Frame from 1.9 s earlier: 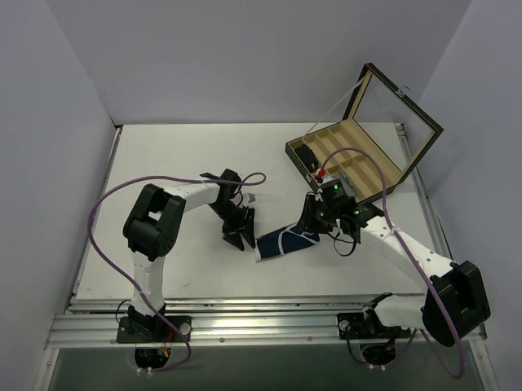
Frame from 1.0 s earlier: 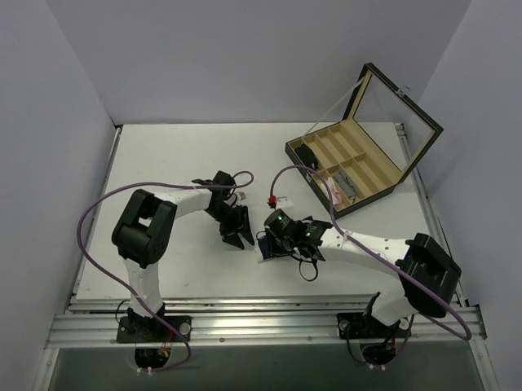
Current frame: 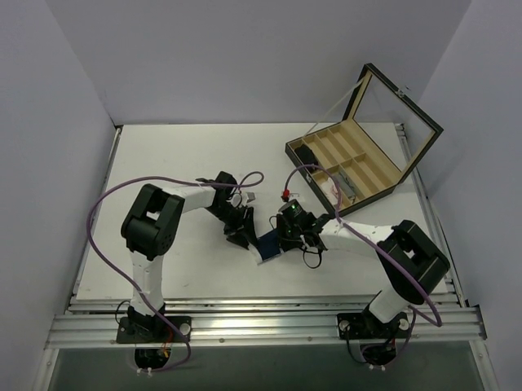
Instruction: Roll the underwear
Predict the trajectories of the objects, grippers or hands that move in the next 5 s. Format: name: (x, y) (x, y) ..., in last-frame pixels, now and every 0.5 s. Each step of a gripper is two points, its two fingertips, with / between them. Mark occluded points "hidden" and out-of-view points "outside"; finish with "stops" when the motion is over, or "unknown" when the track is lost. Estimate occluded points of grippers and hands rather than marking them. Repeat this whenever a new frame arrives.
navy underwear with white trim: (283, 238) (283, 237) (284, 235) (283, 236) (281, 238) (273, 244) (271, 248) (271, 249) (271, 250) stops
left gripper: (248, 248)/(259, 246) (250, 246)/(254, 244) (247, 242)/(252, 240) (241, 243)/(246, 242) (237, 243)/(242, 241) (227, 237)/(238, 229) (231, 256)/(244, 246) (237, 255)/(246, 247) (242, 252)/(245, 248) stops
right gripper: (279, 242)/(283, 251) (267, 243)/(273, 255) (248, 249)/(255, 263) (244, 254)/(250, 265) (246, 257)/(253, 267) (250, 254)/(255, 267) (245, 258)/(251, 267) (244, 259)/(251, 267) (242, 260)/(249, 267) (238, 261)/(248, 266) (235, 261)/(246, 266)

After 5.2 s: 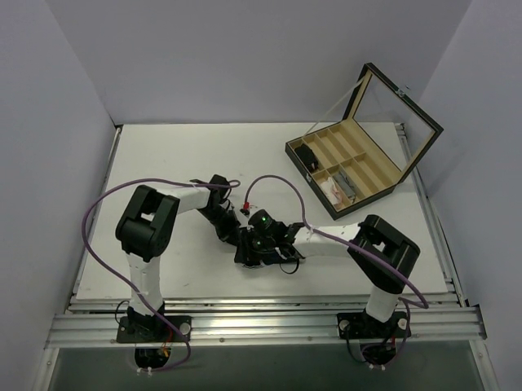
navy underwear with white trim: (270, 253) (274, 259) (278, 265) (281, 269) stops
left gripper: (241, 249)/(245, 247) (238, 244)/(245, 239) (242, 250)/(249, 244) (251, 266)/(257, 260) (251, 267)/(257, 263) (251, 270)/(257, 265) (256, 269)/(262, 264) (257, 266)/(263, 262) (250, 270)/(257, 265) (251, 269)/(258, 263) (255, 265)/(261, 260)
right gripper: (235, 261)/(246, 266) (244, 265)/(252, 272) (251, 271)/(258, 279) (255, 276)/(262, 283) (256, 276)/(264, 283) (256, 276)/(264, 283) (253, 274)/(262, 283) (254, 272)/(261, 281) (255, 271)/(262, 280) stops

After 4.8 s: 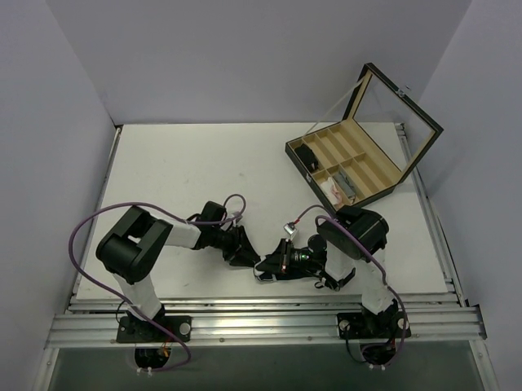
navy underwear with white trim: (281, 269) (281, 269) (281, 267) (281, 260) (281, 260) (281, 260) (281, 260) (281, 260) (281, 260) (276, 259) (271, 259)
left gripper: (254, 266)/(261, 261) (256, 263)/(260, 260) (254, 261)/(257, 259) (250, 259)/(254, 257) (250, 261)/(254, 258) (250, 261)/(253, 258) (248, 263)/(252, 257) (246, 266)/(254, 259) (253, 265)/(258, 261) (248, 265)/(252, 261) (241, 264)/(245, 261)
right gripper: (255, 267)/(262, 278) (254, 266)/(261, 278) (258, 269)/(264, 277) (271, 259)/(276, 266) (255, 261)/(261, 273) (247, 264)/(256, 275) (257, 266)/(262, 276) (259, 267)/(263, 277) (259, 268)/(263, 277) (257, 264)/(263, 275) (249, 265)/(255, 278)

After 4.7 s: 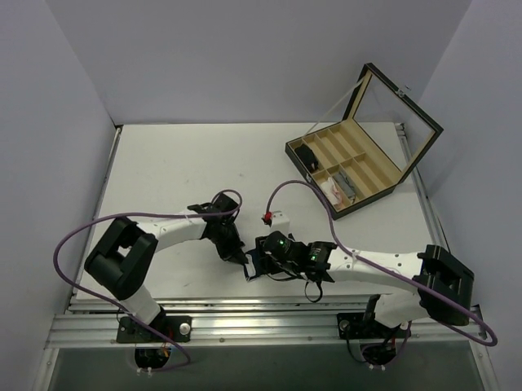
navy underwear with white trim: (272, 259) (271, 260) (270, 261) (269, 264) (269, 267) (270, 268) (271, 269) stops
left gripper: (245, 265)/(248, 261) (238, 263)/(242, 261) (234, 261)/(241, 258) (231, 259)/(242, 253) (230, 259)/(244, 251) (237, 267)/(247, 259) (243, 273)/(250, 264) (246, 274)/(252, 265) (249, 274)/(254, 266) (252, 272)/(257, 267) (252, 270)/(256, 267)
right gripper: (256, 261)/(262, 274) (243, 269)/(248, 281) (240, 273)/(245, 285) (243, 275)/(250, 286) (247, 275)/(254, 287) (252, 275)/(258, 285) (256, 275)/(261, 284) (256, 275)/(262, 284) (258, 275)/(264, 284) (258, 275)/(265, 283) (260, 267)/(267, 276)

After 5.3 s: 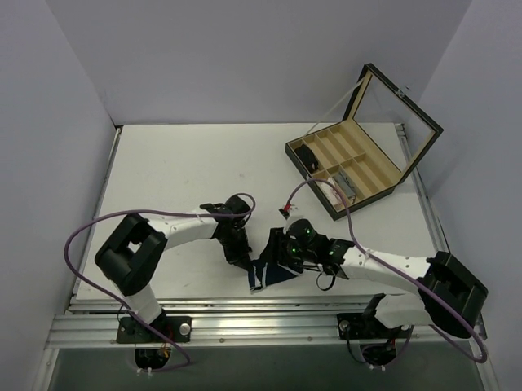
navy underwear with white trim: (274, 271) (276, 271) (276, 271) (273, 269) (260, 257) (254, 253) (252, 253) (251, 254) (249, 257) stops
left gripper: (250, 270)/(253, 267) (250, 270)/(254, 268) (245, 273)/(250, 271) (242, 271)/(249, 267) (228, 262)/(241, 252) (226, 269)/(236, 259) (228, 271)/(235, 260) (230, 268)/(236, 260) (230, 265)/(235, 261) (226, 267)/(231, 264) (224, 264)/(232, 260)
right gripper: (261, 259)/(268, 267) (249, 280)/(256, 294) (245, 284)/(251, 295) (245, 281)/(252, 292) (250, 266)/(256, 277) (244, 264)/(250, 273) (242, 263)/(249, 272) (239, 264)/(247, 273) (236, 262)/(244, 273) (230, 261)/(239, 278) (217, 269)/(232, 288)

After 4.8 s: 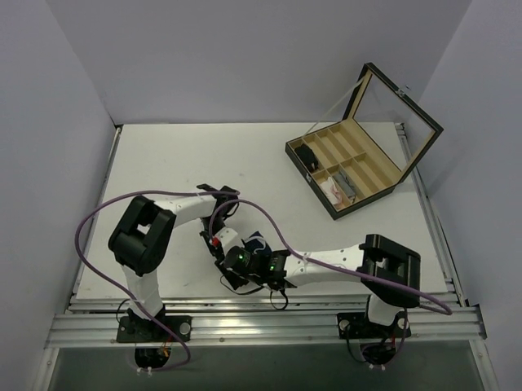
navy underwear with white trim: (248, 257) (249, 259) (252, 260) (251, 265) (254, 262) (256, 264) (257, 266) stops
left gripper: (223, 266)/(229, 263) (225, 262)/(237, 254) (224, 267)/(231, 264) (225, 265)/(238, 255) (226, 270)/(238, 259) (235, 270)/(241, 264) (240, 270)/(245, 266) (240, 271)/(245, 268) (239, 271)/(245, 269) (237, 265)/(249, 256) (237, 265)/(247, 259)
right gripper: (219, 268)/(234, 288) (214, 271)/(229, 289) (228, 278)/(236, 289) (239, 271)/(247, 281) (246, 269)/(253, 278) (247, 269)/(254, 279) (249, 260)/(257, 268) (248, 273)/(256, 283) (245, 287)/(255, 297) (221, 273)/(234, 296) (223, 284)/(232, 297)

